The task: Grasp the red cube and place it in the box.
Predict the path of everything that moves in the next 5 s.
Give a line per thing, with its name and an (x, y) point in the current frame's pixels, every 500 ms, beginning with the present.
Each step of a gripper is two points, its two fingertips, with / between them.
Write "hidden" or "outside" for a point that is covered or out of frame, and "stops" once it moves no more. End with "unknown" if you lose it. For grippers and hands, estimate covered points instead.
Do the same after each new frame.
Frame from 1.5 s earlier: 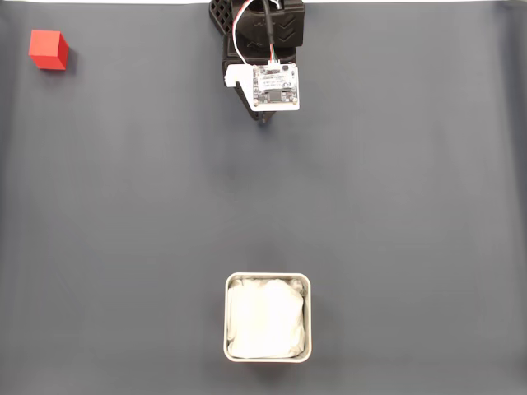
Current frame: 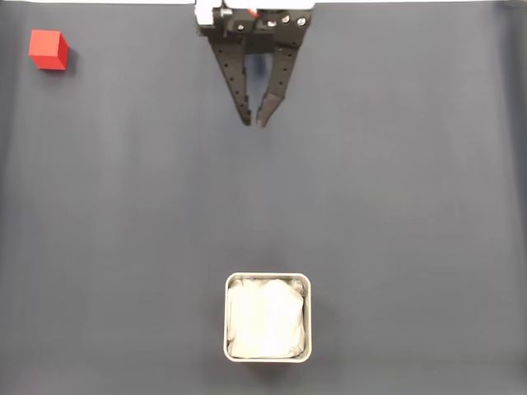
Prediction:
black robot gripper: (248, 124)/(261, 126) (199, 114)/(210, 118) (149, 95)/(158, 102) (107, 71)/(114, 78) (70, 44)/(75, 51) (43, 21)/(46, 28) (32, 7)/(33, 16) outside outside outside (16, 0)/(11, 21)

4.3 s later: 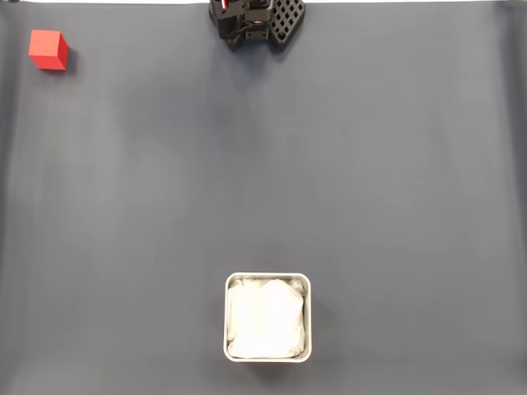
black robot gripper: outside (13, 0)/(9, 17) (22, 0)/(15, 27) (31, 3)/(21, 39) (36, 9)/(24, 50) (40, 14)/(27, 56) (45, 19)/(31, 63) (49, 24)/(35, 69) (54, 27)/(40, 74) (57, 29)/(43, 76) (59, 30)/(45, 79)

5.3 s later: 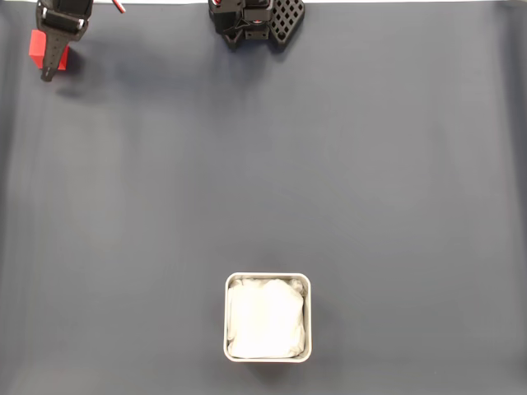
red cube: (49, 49) (49, 49) (51, 45) (53, 41) (53, 39) (53, 38) (51, 37) (42, 35) (30, 48) (19, 85) (17, 125)
black robot gripper: (60, 31)/(46, 81) (58, 31)/(44, 73) (56, 29)/(42, 65) (57, 29)/(43, 61) (58, 30)/(47, 62) (59, 30)/(49, 61) (58, 28)/(48, 59) (49, 25)/(38, 57) (34, 38)/(28, 72) (17, 75)/(22, 111) (9, 115)/(25, 151)

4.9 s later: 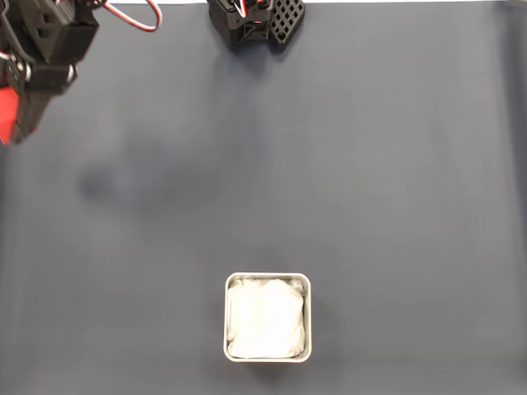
red cube: (10, 115) (46, 164) (90, 204) (138, 235) (184, 258) (216, 275) (240, 289) (257, 302) (270, 306) (270, 307) (270, 310)
black robot gripper: (2, 105)/(16, 142) (35, 155)/(61, 190) (74, 196)/(110, 229) (119, 232)/(163, 257) (164, 262)/(211, 278) (195, 281)/(242, 293) (218, 295)/(265, 305) (235, 311)/(282, 318) (248, 315)/(295, 320) (248, 317)/(295, 321) (249, 318)/(302, 319)

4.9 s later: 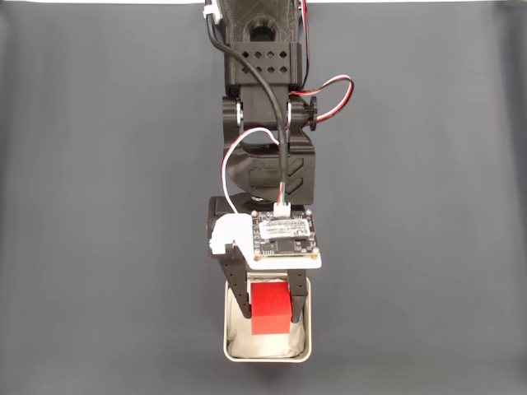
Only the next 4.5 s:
red cube: (271, 308) (265, 318) (262, 326) (268, 328) stops
black robot gripper: (249, 318)/(296, 322) (248, 318)/(329, 309) (248, 318)/(357, 299) (248, 318)/(357, 298) (249, 317)/(350, 300) (249, 297)/(315, 293) (256, 208)/(278, 207) (259, 172)/(269, 172) (260, 150)/(268, 150) (262, 127)/(266, 128)

